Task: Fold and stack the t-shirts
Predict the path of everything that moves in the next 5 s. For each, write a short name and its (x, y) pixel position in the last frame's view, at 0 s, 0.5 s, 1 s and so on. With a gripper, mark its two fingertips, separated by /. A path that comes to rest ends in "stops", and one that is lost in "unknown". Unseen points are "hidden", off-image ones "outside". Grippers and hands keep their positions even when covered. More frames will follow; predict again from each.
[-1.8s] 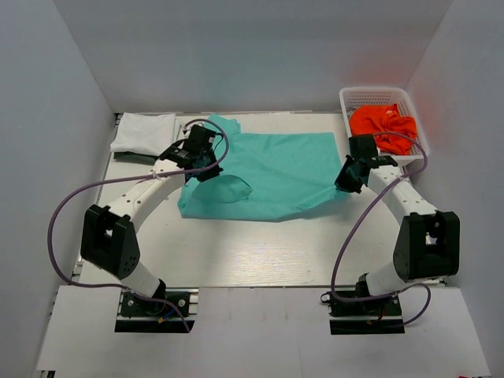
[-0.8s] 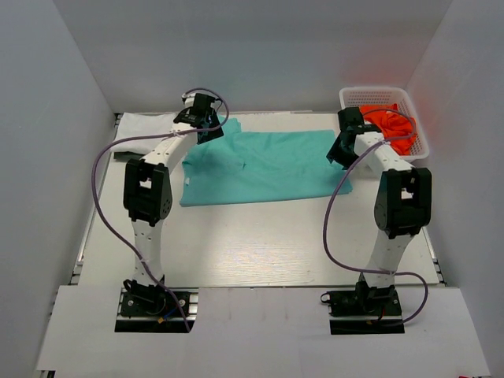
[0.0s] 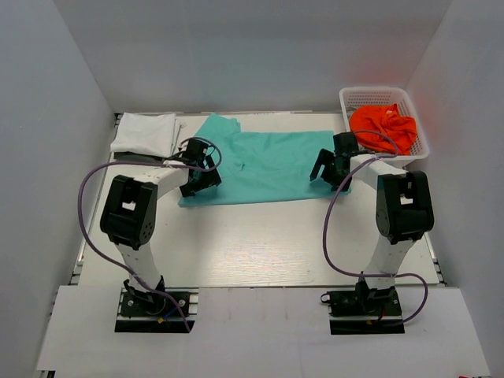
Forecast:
teal t-shirt: (263, 165) (262, 199) (261, 207) (261, 207) (261, 207) (261, 207) (261, 207) (261, 207) (261, 208) (263, 211) (265, 218)
robot's left gripper: (194, 194)/(215, 185) (179, 239)/(201, 227) (180, 183)/(203, 170) (192, 143)/(213, 135) (197, 152)/(207, 149) (204, 151)/(204, 151) (203, 153)/(203, 153) (203, 154)/(203, 154) (199, 159)/(199, 159) (197, 180)/(197, 180) (193, 206)/(193, 206)
robot's right gripper: (312, 180)/(332, 189) (317, 218)/(338, 228) (316, 180)/(339, 187) (323, 168)/(347, 174) (329, 171)/(352, 178) (325, 166)/(347, 173) (320, 160)/(337, 166) (324, 165)/(334, 168) (329, 167)/(329, 167) (333, 177)/(333, 177) (340, 179)/(340, 179)

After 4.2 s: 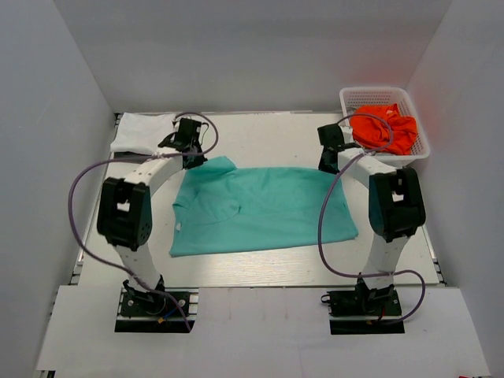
teal t-shirt: (261, 208) (264, 215) (266, 222) (266, 223) (265, 219) (264, 215) (254, 205) (239, 195) stops
robot's left gripper: (197, 163)/(197, 163) (196, 193)/(196, 193) (195, 221)/(195, 221) (191, 250)/(211, 237) (198, 225)/(218, 212) (205, 201)/(225, 189) (225, 144)/(243, 134) (238, 133)/(254, 125) (231, 120)/(250, 115) (213, 180)/(236, 176) (206, 266)/(226, 260)
robot's right gripper: (331, 170)/(331, 170) (337, 181)/(337, 181) (340, 180)/(340, 180) (345, 206)/(363, 212) (322, 184)/(343, 191) (306, 205)/(327, 211) (270, 242)/(289, 242) (244, 291)/(258, 277) (239, 264)/(255, 248) (262, 246)/(284, 240) (268, 254)/(290, 249)

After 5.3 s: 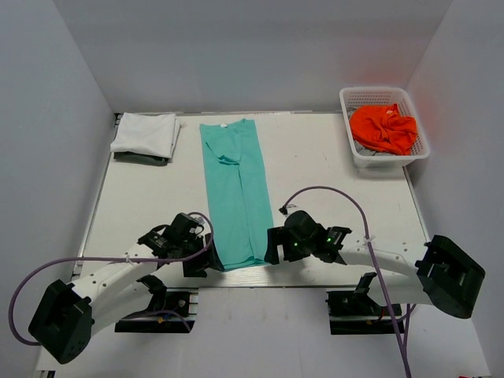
teal t-shirt: (237, 195) (237, 194) (237, 191) (236, 177) (236, 163) (236, 159) (235, 157) (234, 156) (233, 155) (234, 154) (237, 162)
robot's left gripper: (206, 275)/(223, 269) (218, 271)/(224, 269) (223, 264)/(223, 264) (222, 226)/(222, 226) (216, 181)/(216, 181) (212, 165)/(212, 165) (207, 161)/(218, 157) (195, 174)/(216, 164) (203, 206)/(218, 200) (215, 198)/(216, 197) (211, 200)/(211, 200)
robot's right gripper: (265, 258)/(285, 254) (264, 258)/(279, 255) (275, 253)/(275, 253) (263, 212)/(263, 212) (263, 170)/(263, 170) (260, 153)/(260, 153) (253, 150)/(256, 150) (254, 158)/(275, 158) (258, 187)/(277, 189) (260, 186)/(271, 187) (267, 187)/(267, 187)

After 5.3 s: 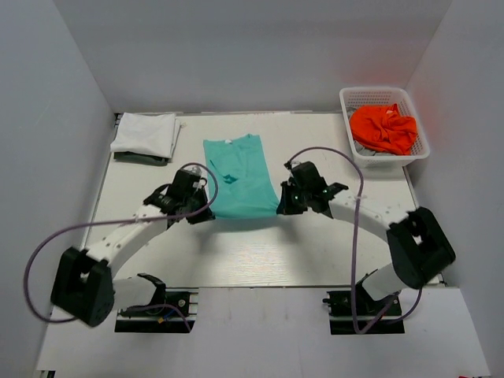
teal t-shirt: (240, 178) (246, 196) (247, 189) (247, 181) (248, 166) (244, 154) (245, 154) (245, 154) (246, 179) (254, 224) (252, 228)
robot's left gripper: (213, 217)/(213, 217) (216, 235)/(216, 235) (213, 206)/(213, 206) (212, 182)/(212, 182) (212, 161)/(212, 161) (209, 143)/(209, 143) (199, 133)/(220, 125) (224, 137)/(243, 130) (221, 167)/(241, 161) (214, 204)/(236, 198) (205, 214)/(228, 206)
robot's right gripper: (278, 211)/(278, 211) (281, 220)/(281, 220) (279, 192)/(279, 192) (276, 167)/(276, 167) (275, 145)/(275, 145) (267, 132)/(267, 132) (272, 125)/(288, 131) (248, 133)/(263, 136) (250, 172)/(265, 175) (264, 219)/(282, 216) (277, 229)/(295, 228)

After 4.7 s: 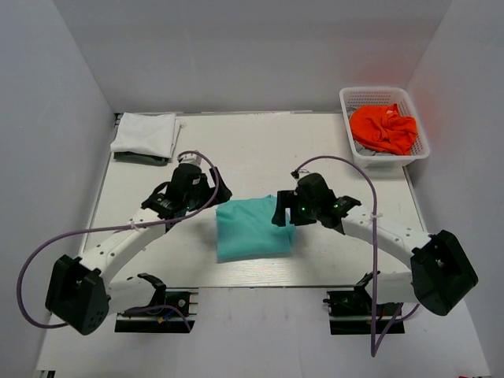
teal t-shirt: (255, 228) (250, 227) (246, 226) (244, 226) (243, 228) (242, 229) (240, 229) (238, 228) stops
robot's left gripper: (207, 199)/(230, 193) (206, 217)/(229, 209) (208, 217)/(230, 210) (205, 220)/(227, 212) (202, 221)/(225, 211) (201, 221)/(223, 212) (199, 222)/(221, 212) (197, 222)/(220, 212) (196, 224)/(218, 212) stops
robot's right gripper: (273, 221)/(292, 219) (275, 230)/(290, 230) (274, 222)/(274, 222) (272, 216)/(272, 216) (273, 230)/(273, 230) (271, 217)/(280, 218) (261, 222)/(269, 222) (261, 215)/(261, 215) (258, 217)/(258, 217) (262, 207)/(276, 209) (261, 232)/(279, 230)

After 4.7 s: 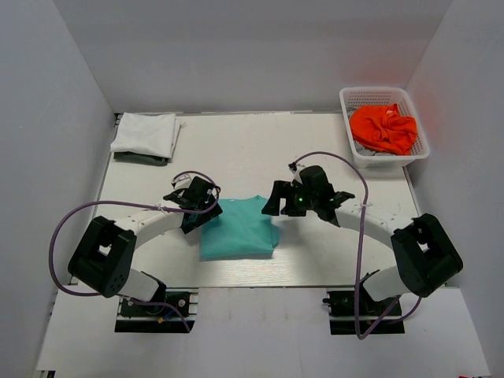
teal t-shirt: (238, 228) (235, 228) (233, 228) (233, 228) (235, 227) (237, 226) (237, 226) (238, 222) (222, 207) (197, 172) (169, 144)
robot's left gripper: (194, 225)/(215, 213) (193, 226)/(214, 213) (193, 226)/(214, 214) (188, 233)/(209, 219) (185, 235)/(205, 219) (192, 227)/(214, 214) (199, 232)/(220, 222) (214, 218)/(214, 218) (195, 195)/(195, 195) (172, 158)/(172, 158) (152, 122)/(152, 122)
robot's right gripper: (262, 211)/(280, 212) (259, 235)/(276, 234) (256, 229)/(256, 229) (258, 227)/(258, 227) (263, 237)/(264, 237) (258, 221)/(273, 222) (263, 224)/(280, 225) (269, 219)/(288, 220) (275, 210)/(294, 211) (279, 208)/(299, 210) (276, 204)/(295, 205)

